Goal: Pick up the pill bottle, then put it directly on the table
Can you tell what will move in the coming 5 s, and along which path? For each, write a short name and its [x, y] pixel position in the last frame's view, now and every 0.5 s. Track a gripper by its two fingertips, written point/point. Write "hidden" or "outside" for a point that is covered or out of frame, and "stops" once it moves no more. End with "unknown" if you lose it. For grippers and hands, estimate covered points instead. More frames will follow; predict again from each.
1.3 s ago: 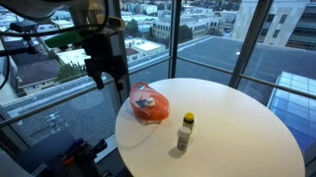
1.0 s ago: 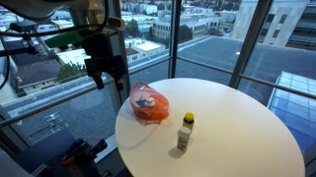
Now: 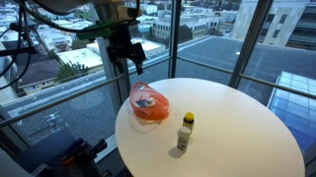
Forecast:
orange pill bottle with white cap: [151, 105] [151, 105] [151, 105] [151, 105] [151, 105] [151, 105] [151, 105] [152, 103] [154, 98] [163, 91] [178, 84]
gripper: [140, 75]/[123, 74] [150, 78]/[135, 74] [152, 79]/[138, 74] [153, 83]/[139, 78] [157, 96]/[144, 90] [158, 102]/[145, 96] [156, 103]/[148, 100] [155, 103]/[149, 100] [156, 98]/[151, 96] [167, 84]/[161, 82] [183, 80]/[177, 77]

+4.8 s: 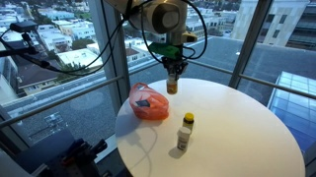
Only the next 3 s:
orange pill bottle with white cap: [172, 85] [182, 90] [183, 99] [183, 104] [182, 107] stops
gripper: [177, 80]/[171, 77] [188, 85]/[183, 82] [189, 96]/[184, 92] [188, 103]/[183, 99] [189, 97]/[179, 90] [179, 82]/[167, 76] [169, 80]/[157, 75]

